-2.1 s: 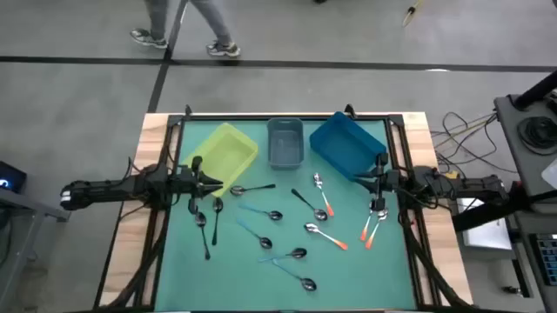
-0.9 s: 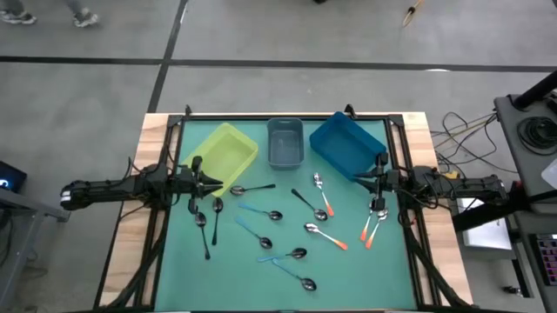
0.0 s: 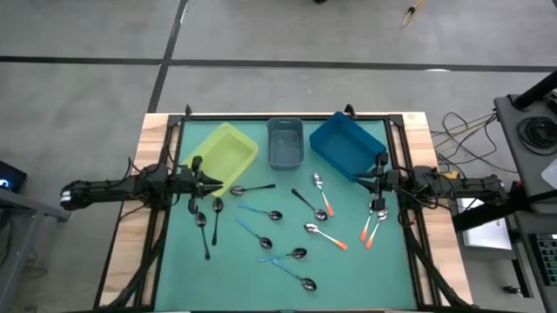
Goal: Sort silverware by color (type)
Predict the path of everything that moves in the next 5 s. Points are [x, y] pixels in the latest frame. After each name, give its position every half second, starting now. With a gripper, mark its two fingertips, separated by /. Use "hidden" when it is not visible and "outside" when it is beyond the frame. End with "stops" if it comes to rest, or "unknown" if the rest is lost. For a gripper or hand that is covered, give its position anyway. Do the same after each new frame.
robot's left gripper: [223, 184]/[223, 186] [223, 184]/[223, 186] [213, 172]/[213, 174] [182, 153]/[181, 155] [186, 153]/[185, 155] [197, 146]/[198, 149] [200, 147]/[200, 149] [191, 137]/[192, 139] stops
robot's right gripper: [350, 182]/[350, 180] [350, 185]/[350, 183] [351, 186]/[350, 184] [338, 185]/[338, 184] [330, 184]/[331, 183] [328, 178]/[329, 177] [311, 188]/[312, 187] [306, 186]/[307, 185] [296, 182]/[297, 181] [279, 185]/[281, 184] [314, 200]/[315, 199]

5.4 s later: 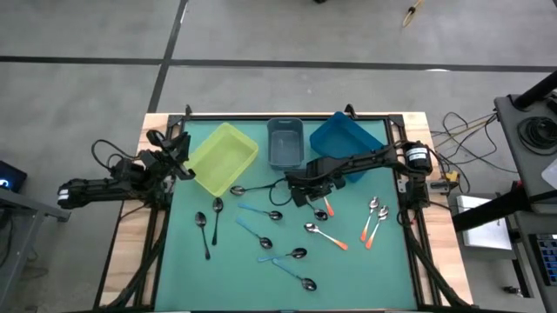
orange-handled spoon: [323, 194] [323, 194] [323, 194] [323, 194] [322, 194] [319, 194] [318, 188] [318, 177] [325, 154] [337, 139] [344, 137]
robot's right gripper: [315, 196]/[317, 195] [305, 193]/[311, 191] [314, 194]/[322, 190] [319, 191]/[325, 188] [317, 191]/[318, 190] [317, 190]/[317, 190] [311, 188]/[311, 188] [311, 177]/[311, 177] [318, 149]/[318, 149] [329, 133]/[329, 133] [343, 135]/[343, 135]

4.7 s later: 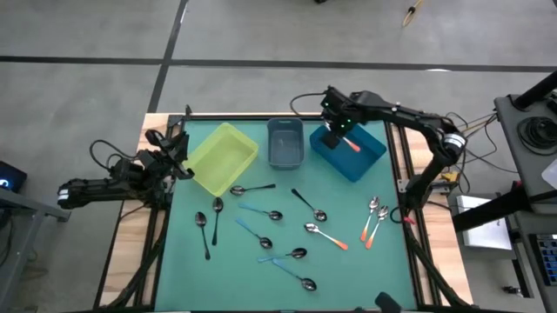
orange-handled spoon: [342, 136] [345, 137] [347, 138] [351, 140] stops
robot's right gripper: [336, 131]/[336, 131] [343, 135]/[343, 135] [343, 135]/[343, 135] [346, 136]/[346, 136] [351, 141]/[351, 141] [350, 140]/[350, 140] [349, 140]/[350, 139] [344, 134]/[347, 133] [345, 145]/[347, 145] [340, 144]/[342, 144] [341, 139]/[343, 140]

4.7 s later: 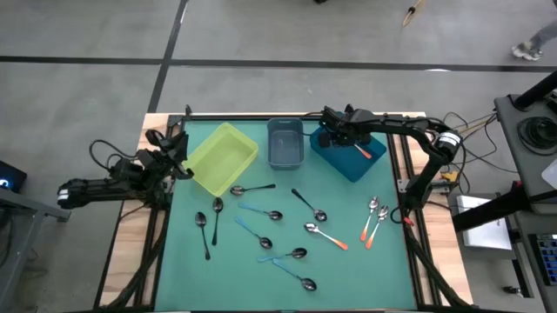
robot's left gripper: [186, 132]/[188, 134] [186, 132]/[188, 134] [186, 132]/[188, 134] [186, 132]/[188, 134] [186, 132]/[188, 134] [186, 132]/[188, 134] [190, 134]/[191, 135] [208, 144]/[208, 145] [214, 146]/[215, 147] [228, 158]/[228, 159] [231, 176]/[232, 176]
robot's right gripper: [338, 142]/[340, 142] [345, 140]/[347, 140] [349, 142]/[351, 142] [351, 143]/[353, 143] [351, 143]/[353, 143] [352, 142]/[354, 142] [347, 133]/[349, 133] [318, 133]/[320, 132] [299, 165]/[300, 163] [297, 189]/[296, 186] [306, 185]/[306, 182]

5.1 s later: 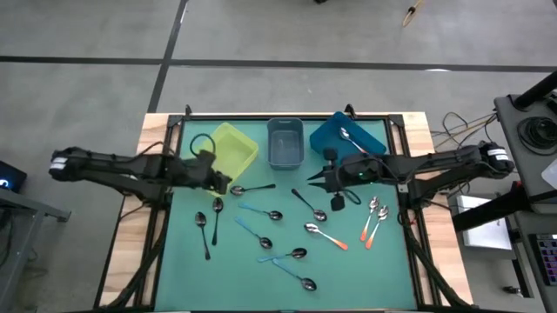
black spoon: [217, 220] hidden hidden [217, 220] [217, 220] [217, 220] [217, 220] [217, 221] [221, 221] [222, 203] [218, 168]
robot's left gripper: [230, 181]/[232, 182] [220, 226]/[222, 227] [210, 233]/[212, 233] [214, 224]/[217, 224] [214, 224]/[216, 225] [215, 222]/[219, 224] [215, 222]/[219, 223] [217, 223]/[217, 223] [222, 223]/[222, 223] [224, 203]/[224, 203] [219, 165]/[219, 165]
robot's right gripper: [308, 184]/[308, 181] [313, 171]/[313, 168] [308, 168]/[308, 166] stops

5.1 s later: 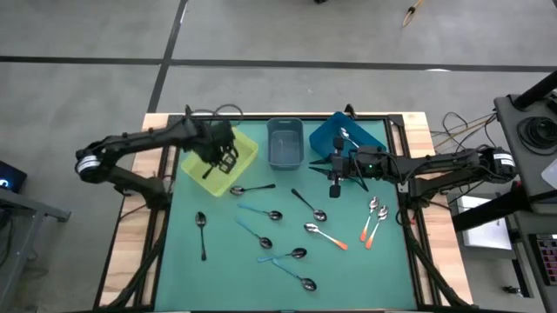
black spoon: [218, 160] [218, 146] [219, 150] [216, 153] stops
robot's left gripper: [218, 159]/[218, 159] [218, 147]/[218, 147] [219, 152]/[219, 152] [216, 153]/[216, 153] [213, 157]/[213, 157] [215, 154]/[215, 154] [214, 152]/[214, 152] [214, 154]/[214, 154] [212, 152]/[214, 154] [222, 144]/[224, 146] [250, 168]/[251, 171]

